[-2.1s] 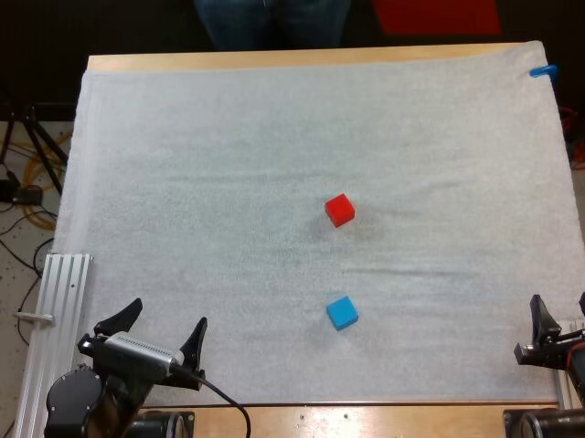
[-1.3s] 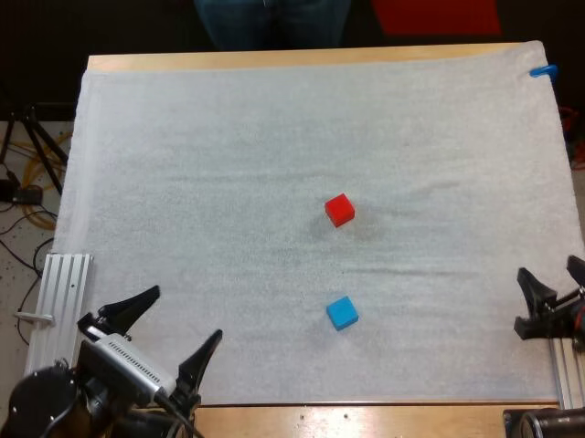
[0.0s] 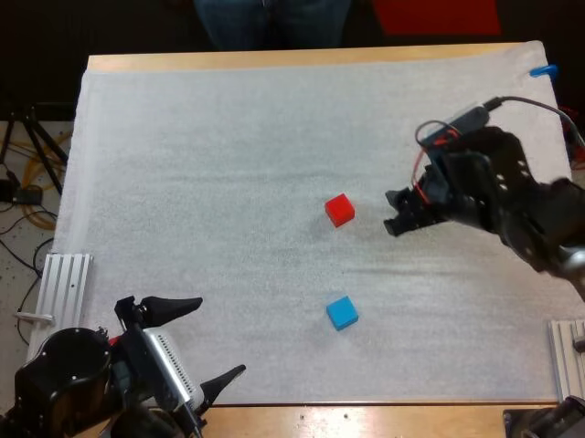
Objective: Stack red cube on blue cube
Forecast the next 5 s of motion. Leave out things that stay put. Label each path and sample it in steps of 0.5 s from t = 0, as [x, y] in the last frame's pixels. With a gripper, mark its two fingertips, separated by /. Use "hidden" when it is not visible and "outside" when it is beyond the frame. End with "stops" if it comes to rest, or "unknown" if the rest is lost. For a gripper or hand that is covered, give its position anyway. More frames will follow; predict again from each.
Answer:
robot's right gripper: [426, 194]/[398, 164] [386, 193]/[356, 168] [353, 200]/[325, 177] [353, 212]/[327, 189] [350, 211]/[334, 195] [356, 199]/[340, 181] [373, 195]/[355, 174] [367, 266]/[346, 248] [351, 294]/[332, 276] [346, 306]/[327, 289] [350, 311]/[332, 293]

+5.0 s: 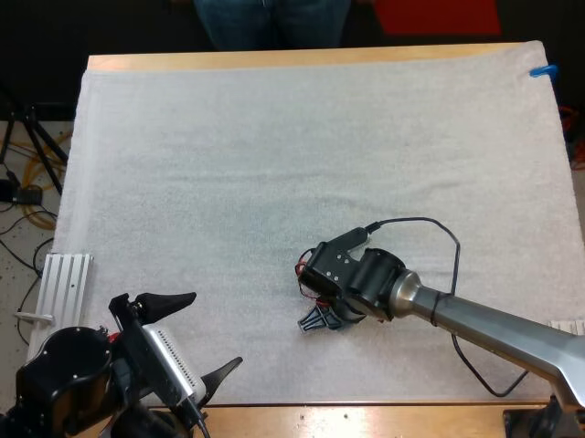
robot's left gripper: [204, 352]/[218, 307] [204, 352]/[218, 307] [204, 352]/[218, 307] [221, 311]/[231, 266] [182, 220]/[171, 165] [140, 211]/[118, 155] [140, 253]/[114, 213] [142, 326]/[116, 299] [143, 375]/[120, 346] [140, 352]/[112, 318] [159, 326]/[137, 288]
robot's right gripper: [350, 311]/[332, 293] [352, 308]/[334, 290] [359, 306]/[328, 276] [387, 239]/[360, 203] [471, 190]/[454, 148] [564, 169]/[561, 120] outside outside outside [582, 328]/outside [562, 316]/[564, 287]

